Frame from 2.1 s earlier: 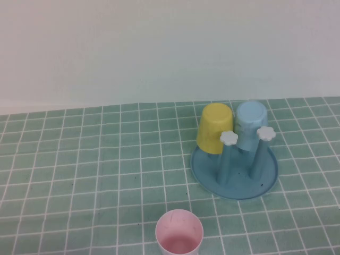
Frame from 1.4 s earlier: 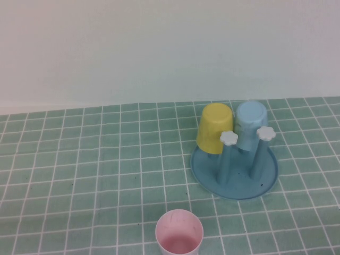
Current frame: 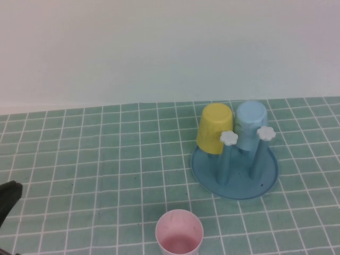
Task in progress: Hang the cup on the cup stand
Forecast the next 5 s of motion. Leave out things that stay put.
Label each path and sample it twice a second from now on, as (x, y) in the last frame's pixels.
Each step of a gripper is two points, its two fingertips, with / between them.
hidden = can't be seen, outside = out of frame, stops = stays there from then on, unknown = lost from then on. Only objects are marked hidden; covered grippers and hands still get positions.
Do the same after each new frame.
pink cup: (180, 236) (180, 236) (180, 236) (180, 236) (180, 236) (180, 236) (179, 236) (177, 236) (184, 224) (194, 208) (204, 209)
robot's left gripper: (28, 195)/(28, 195) (55, 194)/(55, 194) (92, 209)/(92, 209) (119, 206)/(119, 206) (153, 221)/(153, 221) (165, 214)/(181, 226) (175, 228)/(189, 243) (170, 223)/(182, 238) (178, 230)/(186, 237) (214, 211)/(215, 212) (218, 204)/(219, 205)
robot's right gripper: outside outside outside (294, 206)/(294, 206) (291, 215)/(291, 215) (293, 227)/(293, 227) (293, 225)/(293, 225) (293, 225)/(293, 225) (293, 234)/(293, 234) (284, 233)/(284, 233) (306, 249)/(306, 249)

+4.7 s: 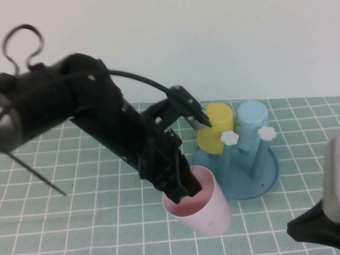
pink cup: (198, 201) (209, 215) (220, 228) (222, 225) (222, 224) (224, 224) (224, 225) (224, 224) (215, 220) (206, 216) (198, 214)
robot's left gripper: (212, 205)/(213, 206) (230, 214)/(231, 215) (234, 231)/(235, 232) (234, 230)/(235, 230) (235, 229)/(235, 229) (231, 217)/(241, 231) (230, 223)/(240, 240) (201, 185)/(210, 201) (174, 194)/(183, 223) (202, 229)/outside (202, 228)/outside
robot's right gripper: (290, 232)/(290, 232) (291, 244)/(291, 244) outside/(278, 214) outside/(234, 211) outside/(225, 222) outside/(225, 227) outside/(225, 228) outside/(225, 226) outside/(226, 225) outside/(206, 225) outside/(197, 228)

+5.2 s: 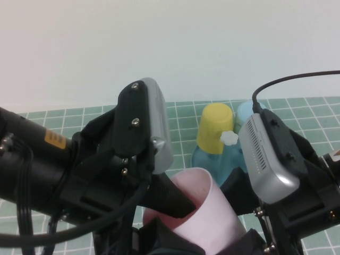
pink cup: (195, 212) (196, 211) (198, 214) (199, 212) (200, 209) (201, 208) (202, 205) (190, 182) (158, 145) (141, 135) (147, 131)
robot's left gripper: (202, 229)/outside (201, 235)/outside (203, 239)/outside (204, 237)/outside (204, 234)/outside (212, 240)/outside (214, 252)/(214, 254) (201, 238)/(202, 241) (189, 178)/(189, 179) (142, 165)/(142, 165) (152, 144)/(153, 144)
robot's right gripper: outside/(193, 224) outside/(192, 221) outside/(195, 221) outside/(196, 219) outside/(198, 217) outside/(196, 223) outside/(195, 220) outside/(209, 213) (266, 226)/(290, 186) (281, 125)/(306, 149) (301, 102)/(300, 150)

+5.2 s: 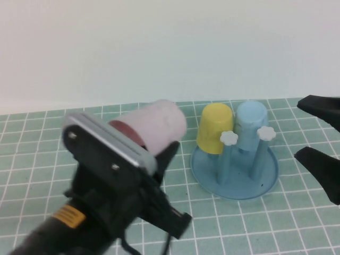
pink cup: (149, 130) (212, 147) (241, 144) (262, 141) (284, 146) (293, 145) (289, 145) (281, 137) (283, 133) (285, 130) (273, 122)
robot's left gripper: (183, 157)/(184, 158) (254, 186)/(255, 187) (267, 172)/(268, 173) (312, 174)/(313, 175) (320, 185)/(322, 186) (329, 185)/(331, 186) (327, 189)/(328, 190) (327, 188)/(328, 189) (317, 172)/(318, 173) (322, 169)/(323, 170) (303, 161)/(304, 162)
robot's right gripper: (302, 101)/(300, 149) (302, 100)/(301, 148) (302, 100)/(299, 149) (306, 92)/(302, 141) (305, 90)/(303, 138) (304, 90)/(303, 137) (302, 91)/(302, 137) (300, 94)/(303, 137) (305, 85)/(303, 130) (304, 84)/(303, 122) (303, 86)/(295, 128)

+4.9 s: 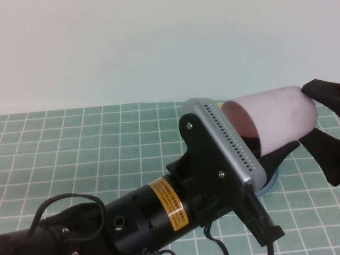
pink cup: (270, 121) (274, 118) (269, 111) (277, 88) (285, 90) (264, 121) (236, 127) (233, 145) (230, 153) stops
robot's left gripper: (301, 159)/(302, 160) (309, 163)/(310, 164) (299, 150)/(315, 167) (274, 152)/(301, 179) (220, 191)/(226, 200) (155, 198)/(156, 198) (140, 201)/(140, 201) (139, 202)/(139, 202) (137, 201)/(137, 202) (155, 190)/(155, 190) (157, 188)/(157, 188)
robot's right gripper: (305, 84)/(298, 126) (283, 77)/(273, 124) (282, 68)/(274, 105) (290, 54)/(284, 87) (273, 72)/(298, 74) (245, 113)/(278, 93) (214, 121)/(243, 106) (214, 140)/(242, 128) (225, 144)/(245, 132) (321, 103)/(321, 103) outside

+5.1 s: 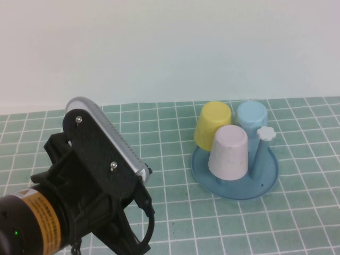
robot's left gripper: (158, 188)/(159, 188) (159, 189)/(160, 189) (82, 112)/(82, 112) outside outside outside stops

